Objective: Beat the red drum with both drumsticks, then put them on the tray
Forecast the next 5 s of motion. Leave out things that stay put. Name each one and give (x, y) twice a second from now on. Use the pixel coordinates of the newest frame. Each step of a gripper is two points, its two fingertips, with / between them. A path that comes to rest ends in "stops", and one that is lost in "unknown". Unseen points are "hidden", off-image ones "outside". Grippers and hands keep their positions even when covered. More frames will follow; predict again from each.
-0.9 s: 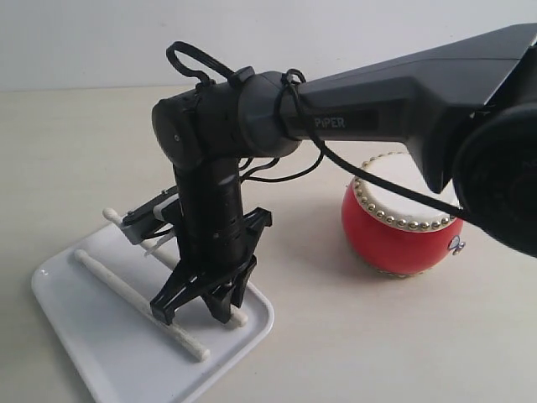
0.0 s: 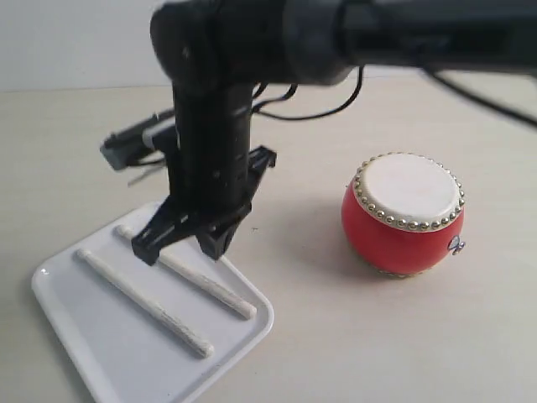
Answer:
robot's right gripper: (214, 248)/(216, 246) (366, 214)/(367, 214) (530, 287)/(530, 287) (535, 283)/(535, 282) (535, 283)/(535, 282) (535, 283)/(535, 283) (535, 284)/(535, 284) (535, 284)/(535, 284) (535, 284)/(535, 284) outside outside

